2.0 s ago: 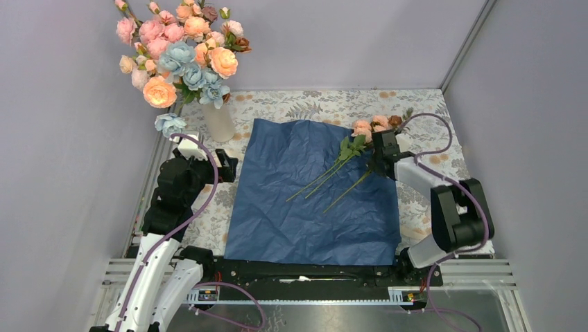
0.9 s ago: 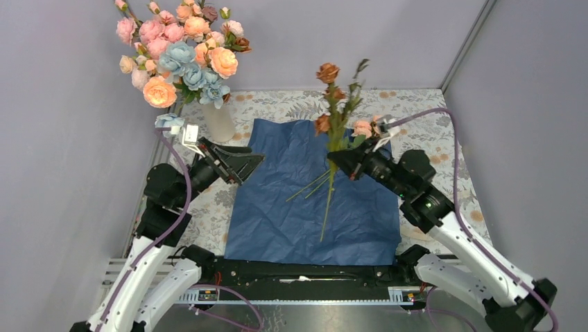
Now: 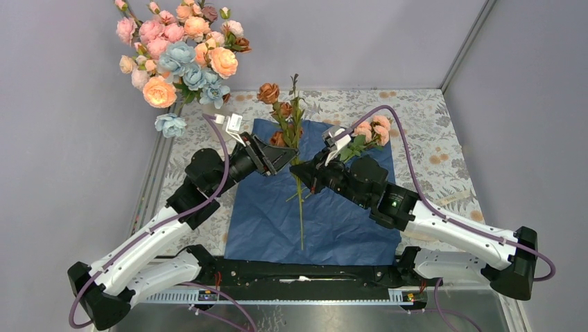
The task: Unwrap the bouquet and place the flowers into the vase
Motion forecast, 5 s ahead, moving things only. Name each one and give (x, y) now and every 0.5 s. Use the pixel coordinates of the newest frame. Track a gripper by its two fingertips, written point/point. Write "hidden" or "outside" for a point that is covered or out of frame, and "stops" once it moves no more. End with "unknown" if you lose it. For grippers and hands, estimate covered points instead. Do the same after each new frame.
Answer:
brown rose stem: (289, 154) (292, 153) (291, 148) (261, 110) (214, 87) (196, 86) (181, 85) stops
robot's left gripper: (291, 148)/(298, 149) (300, 151)/(303, 152) (303, 147)/(304, 147) (263, 108)/(263, 108) (220, 72)/(220, 72) (178, 52)/(179, 52) (171, 59)/(172, 58) (168, 58)/(169, 58) (174, 63)/(174, 63) stops
robot's right gripper: (292, 166)/(292, 166) (294, 165)/(294, 165) (295, 167)/(309, 157) (323, 165)/(347, 154) (358, 157)/(387, 152) (360, 157)/(389, 153) (358, 157)/(385, 154) (357, 157)/(384, 154) (355, 156)/(382, 154) (351, 156)/(377, 153) (349, 154)/(375, 151)

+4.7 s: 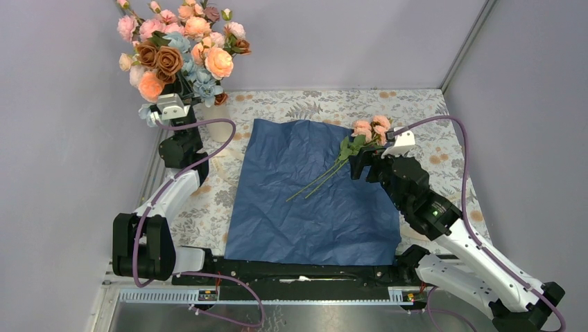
brown rose stem: (177, 84) (178, 85) (178, 85) (180, 86) (186, 88) (192, 89) (193, 94) (193, 100) (192, 104) stops
robot's left gripper: (173, 62)/(174, 62) (170, 60)/(170, 60) (170, 60)/(171, 60) (176, 62)/(176, 62) (183, 69)/(184, 68) (189, 77)/(189, 77) (186, 80)/(191, 79) (185, 91)/(203, 87) (179, 113)/(206, 103) (193, 127)/(222, 119) (220, 149)/(247, 143)
robot's right gripper: (350, 155)/(377, 153) (348, 153)/(375, 151) (346, 154)/(371, 151) (342, 154)/(367, 151) (340, 153)/(365, 149) (342, 151)/(367, 148) (342, 151)/(367, 148) (343, 151)/(367, 148) (344, 152)/(368, 148) (346, 157)/(369, 153) (347, 160)/(371, 162)

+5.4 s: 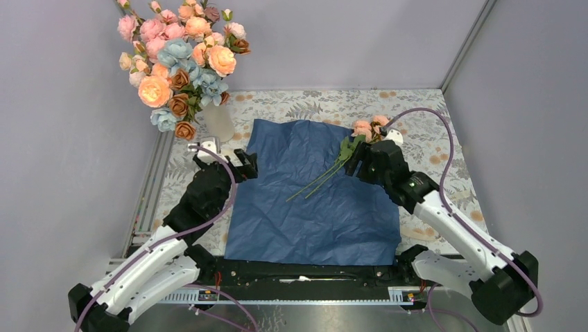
peach rose stem with bud: (354, 154) (354, 154) (354, 154) (354, 154) (354, 153) (355, 152) (371, 153) (376, 137) (322, 138) (291, 144) (289, 148)
robot's left gripper: (229, 156)/(256, 153) (247, 156)/(271, 165) (241, 153)/(265, 161) (243, 154)/(266, 163) (245, 156)/(267, 165) (245, 155)/(267, 165) (246, 157)/(267, 168) (256, 160)/(276, 172) (289, 150)/(300, 159) (297, 145)/(304, 151) (300, 147)/(301, 148)
robot's right gripper: (345, 164)/(364, 170) (351, 166)/(360, 172) (350, 161)/(357, 168) (350, 157)/(356, 163) (349, 156)/(353, 159) (352, 157)/(352, 157) (368, 157)/(368, 157) (368, 150)/(368, 150) (321, 160)/(321, 160) (298, 168)/(298, 168) (296, 173)/(296, 173)

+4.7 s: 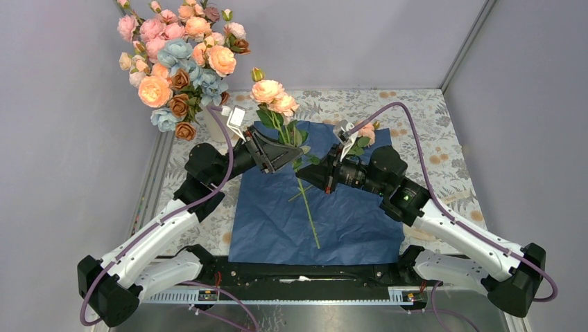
peach rose stem with bud: (288, 148) (289, 148) (289, 144) (270, 123) (249, 95) (231, 77) (221, 76) (220, 79) (223, 80) stops
robot's left gripper: (299, 146)/(303, 149) (301, 148)/(301, 148) (299, 146)/(299, 146) (273, 128)/(274, 129) (256, 97)/(256, 98) (231, 51)/(231, 51) (218, 50)/(219, 50) (217, 55)/(217, 55) (219, 59)/(220, 60) (224, 65)/(225, 65) (227, 72)/(228, 73)
robot's right gripper: (296, 172)/(296, 172) (296, 173)/(296, 173) (295, 175)/(301, 166) (311, 163)/(332, 151) (344, 150)/(368, 149) (359, 146)/(381, 149) stops

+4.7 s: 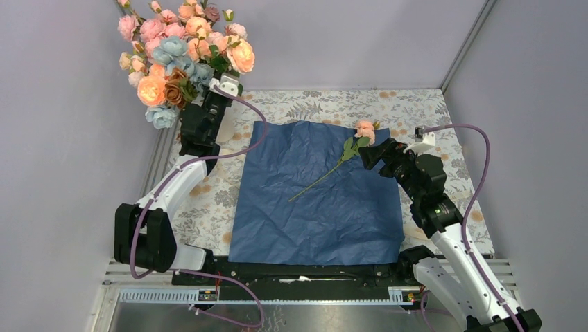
robot's left gripper: (225, 68)/(226, 68) (227, 73)/(227, 73) (225, 73)/(226, 73) (223, 73)/(224, 73) (220, 79)/(224, 80) (213, 84)/(230, 88) (213, 96)/(242, 103) (229, 120)/(256, 126) (245, 129)/(269, 137) (264, 150)/(282, 152) (261, 150)/(279, 152)
robot's right gripper: (360, 148)/(380, 152) (360, 148)/(379, 153) (359, 149)/(378, 153) (358, 150)/(376, 154) (357, 151)/(375, 154) (356, 151)/(374, 155) (356, 155)/(373, 158) (359, 165)/(378, 171) (361, 173)/(376, 181) (351, 164)/(365, 171) (339, 161)/(349, 166)

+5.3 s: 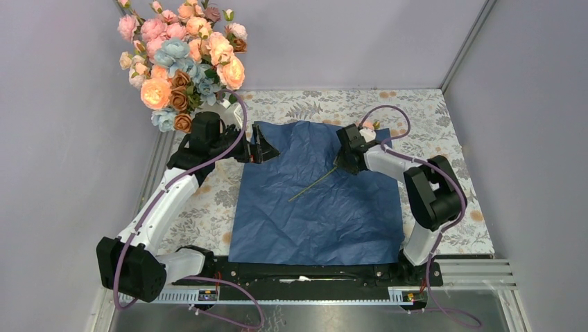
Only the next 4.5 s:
peach rose stem with bud: (340, 159) (340, 159) (339, 160) (344, 159) (344, 156) (337, 153) (321, 155) (304, 158) stops
blue wrapping paper: (318, 194) (318, 194) (322, 198) (327, 203) stops
robot's left gripper: (262, 151)/(280, 153) (262, 151)/(280, 153) (262, 151)/(280, 153) (262, 151)/(280, 153) (263, 151)/(281, 153) (289, 159)/(303, 164) (309, 154)/(318, 156) (307, 155)/(314, 155) (301, 159)/(312, 158) (310, 159)/(316, 158)
robot's right gripper: (338, 164)/(348, 169) (337, 160)/(343, 163) (340, 162)/(340, 162) (347, 162)/(347, 162) (358, 153)/(358, 153) (336, 160)/(336, 160) (313, 172)/(313, 172) stops

